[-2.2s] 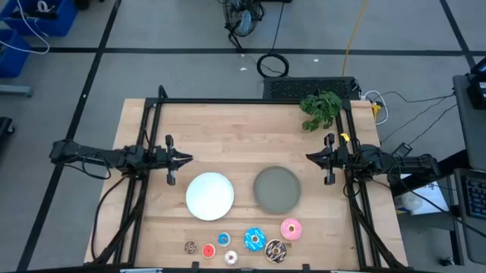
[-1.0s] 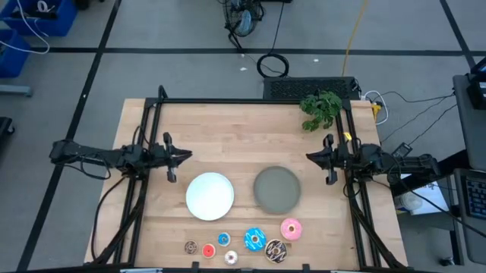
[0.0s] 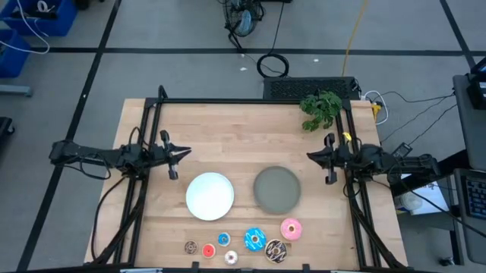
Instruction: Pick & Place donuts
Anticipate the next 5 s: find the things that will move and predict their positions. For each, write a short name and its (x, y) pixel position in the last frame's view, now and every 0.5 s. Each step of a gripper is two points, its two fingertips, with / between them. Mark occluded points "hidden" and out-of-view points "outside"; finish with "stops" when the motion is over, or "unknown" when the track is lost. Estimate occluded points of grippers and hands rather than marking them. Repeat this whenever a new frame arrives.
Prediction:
pink donut: (291, 228) (291, 228) (291, 228) (291, 228) (291, 228) (291, 228) (291, 228) (291, 228) (291, 228) (291, 228) (288, 218)
robot's right gripper: (304, 157)/(304, 157) (319, 163)/(319, 163) (294, 192)/(294, 192) (292, 206)/(292, 206) (293, 221)/(293, 212) (291, 235)/(291, 222) (297, 228)/(300, 217) (295, 227)/(297, 216) (292, 228)/(294, 217) (293, 224)/(294, 220) (294, 223)/(294, 222)

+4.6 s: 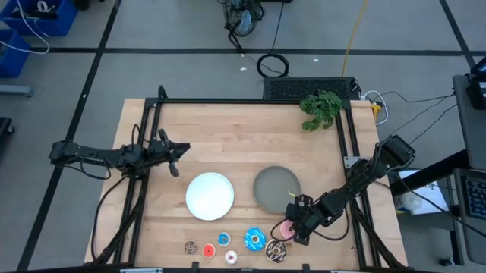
pink donut: (291, 228) (288, 216) (284, 203) (281, 192) (280, 186) (279, 181) (278, 177) stops
robot's right gripper: (293, 223)/(294, 222) (294, 221)/(294, 221) (296, 208)/(296, 208) (283, 180)/(283, 179) (280, 174)/(280, 173) (280, 176)/(280, 173) (278, 176)/(280, 165) (282, 166)/(284, 160) (286, 186)/(286, 185) (300, 177)/(300, 177) (302, 178)/(302, 178)

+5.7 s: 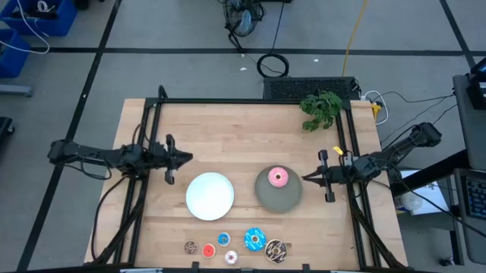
large chocolate striped donut: (276, 250) (276, 250) (276, 250) (276, 250) (276, 250) (276, 250) (276, 250) (276, 250) (276, 250) (276, 250) (279, 238)
robot's right gripper: (302, 178)/(302, 178) (303, 181)/(303, 181) (303, 181)/(303, 181) (290, 198)/(290, 198) (263, 218)/(263, 218) (278, 241)/(278, 241) (278, 247)/(276, 241) (275, 252)/(272, 238) (275, 249)/(272, 236) (275, 244)/(273, 238) (278, 238)/(278, 237)

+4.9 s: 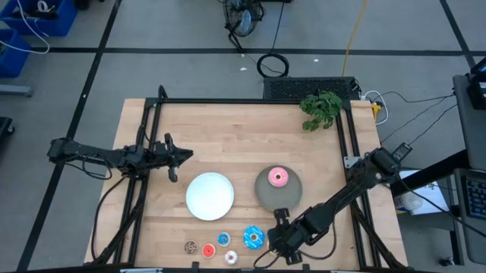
large chocolate striped donut: (278, 244) (286, 211) (287, 211) (288, 214) (289, 198) stops
robot's right gripper: (276, 241)/(276, 239) (287, 203)/(287, 203) (287, 206)/(287, 206) (287, 209)/(287, 208) (288, 192)/(288, 192) (293, 192)/(293, 191) (292, 191)/(293, 189) (290, 195)/(293, 185) (282, 197)/(284, 185) (297, 194)/(296, 193) (306, 196)/(306, 196)

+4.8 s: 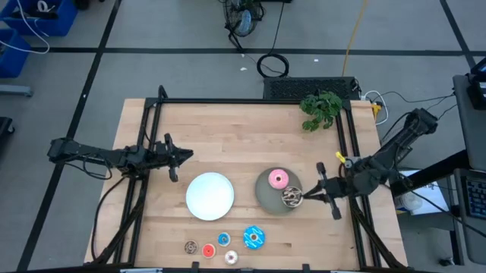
robot's right gripper: (303, 197)/(303, 197) (309, 195)/(309, 195) (306, 184)/(306, 184) (282, 191)/(282, 191) (249, 211)/(249, 211) (246, 223)/(246, 223) (250, 237)/(248, 229) (250, 238)/(246, 227) (253, 234)/(250, 224) (252, 230)/(250, 225) (256, 227)/(256, 227)

